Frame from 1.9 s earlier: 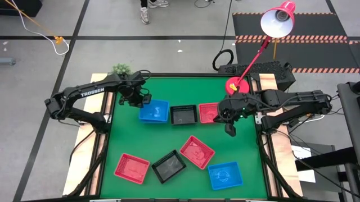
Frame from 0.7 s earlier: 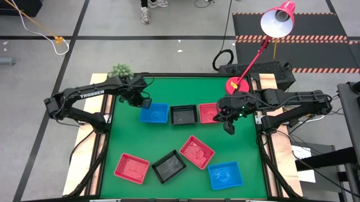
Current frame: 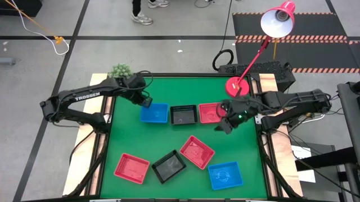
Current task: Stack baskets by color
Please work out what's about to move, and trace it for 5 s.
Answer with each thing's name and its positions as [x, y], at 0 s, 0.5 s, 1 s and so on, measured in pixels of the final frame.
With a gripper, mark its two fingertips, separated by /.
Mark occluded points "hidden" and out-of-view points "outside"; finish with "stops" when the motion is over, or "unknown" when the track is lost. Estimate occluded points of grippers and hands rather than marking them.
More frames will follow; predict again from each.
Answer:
robot's left gripper: [147, 102]/[147, 103] [149, 106]/[149, 106] [151, 113]/[151, 113] [156, 123]/[156, 123] [157, 129]/[157, 129] [158, 124]/[158, 125] [158, 115]/[158, 116] [158, 113]/[158, 113] [157, 113]/[157, 113] [157, 111]/[157, 111] [157, 110]/[157, 110]
robot's right gripper: [215, 131]/[215, 131] [218, 153]/[218, 153] [211, 163]/[214, 163] [204, 160]/[212, 159] [205, 157]/[212, 157] [206, 153]/[210, 154] [206, 145]/[206, 145] [207, 146]/[211, 145] stops

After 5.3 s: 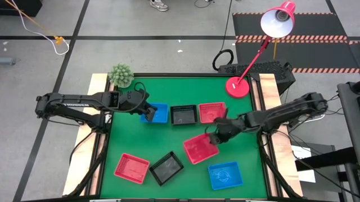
pink plastic basket: [201, 148] [205, 126] [210, 112] [212, 106] [214, 102] [214, 101] [213, 105] [213, 109] stops
robot's right gripper: [209, 142]/[209, 142] [216, 124]/[216, 124] [221, 112]/[221, 112] [225, 105]/[225, 105] [224, 97]/[224, 97] [226, 97]/[226, 97] [222, 102]/[222, 102] [223, 107]/[223, 107] stops

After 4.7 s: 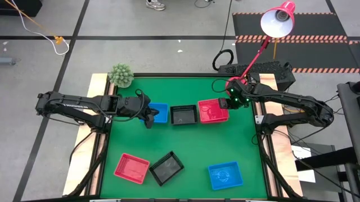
robot's left gripper: [159, 112]/[159, 112] [159, 112]/[159, 112] [159, 111]/[159, 112] [159, 111]/[159, 111] [159, 111]/[159, 111] [159, 110]/[159, 110] [159, 110]/[159, 110] [154, 116]/[154, 116] [140, 138]/[143, 141] [127, 147]/[131, 151] [124, 152]/[128, 155]
robot's right gripper: [223, 107]/[223, 107] [223, 107]/[223, 107] [222, 108]/[222, 108] [223, 108]/[223, 108] [224, 110]/[228, 109] [227, 110]/[227, 110] [225, 116]/[225, 116] [230, 119]/[230, 119] [230, 116]/[230, 116] [228, 117]/[228, 117] [227, 134]/[227, 134]

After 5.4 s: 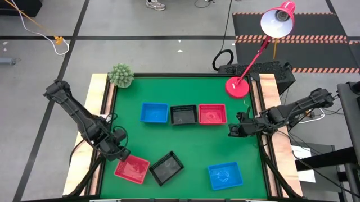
pink plastic basket: [132, 168] [131, 171] [131, 173] [138, 143] [150, 112] [165, 87] [173, 79] [177, 78] [180, 78] [181, 80] [183, 83]
robot's left gripper: [119, 153]/[124, 156] [117, 159]/[123, 162] [122, 162]/[123, 163] [123, 144]/[123, 144] [137, 106]/[138, 107] [153, 80]/[153, 80] [162, 77]/[162, 77] [162, 75]/[163, 76] [166, 81]/[169, 83] [167, 83]/[167, 83] [168, 83]/[168, 83]
robot's right gripper: [228, 136]/[228, 136] [228, 136]/[228, 136] [221, 131]/[221, 131] [207, 120]/[207, 120] [184, 105]/[185, 103] [183, 95]/[188, 89] [190, 81]/[194, 77] [193, 76]/[193, 76] [195, 74]/[196, 74] stops

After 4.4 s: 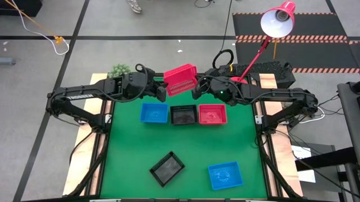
pink plastic basket: [181, 80] [183, 82] [188, 86] [203, 94] [208, 102] [212, 110] [212, 112] stops
robot's left gripper: [167, 83]/[168, 84] [168, 83]/[168, 83] [168, 87]/[173, 90] [160, 91]/[165, 96] [154, 97]/[158, 102] stops
robot's right gripper: [196, 76]/[196, 76] [195, 76]/[197, 75] [199, 77]/[199, 77] [214, 93]/[214, 93] [217, 102]/[217, 102] [221, 112]/[221, 112] [221, 112]/[221, 112] [222, 110]/[222, 110] [222, 111]/[223, 111] [221, 110]/[225, 111] [223, 111]/[227, 110]

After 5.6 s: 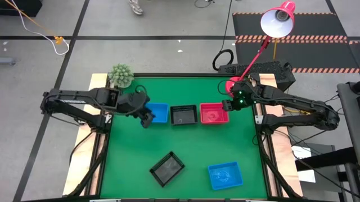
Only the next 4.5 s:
black plastic basket: [167, 169] [167, 169] [167, 169] [167, 169] [172, 169] [177, 157] [183, 128] [185, 109] stops
robot's left gripper: [152, 111]/[156, 116] [144, 143]/[149, 145] [147, 168]/[152, 166] [153, 180]/[159, 179] [156, 177]/[159, 176] [165, 164]/[165, 164] [168, 129]/[169, 129] [170, 105]/[170, 105] [170, 107]/[170, 107] [171, 111]/[171, 111]

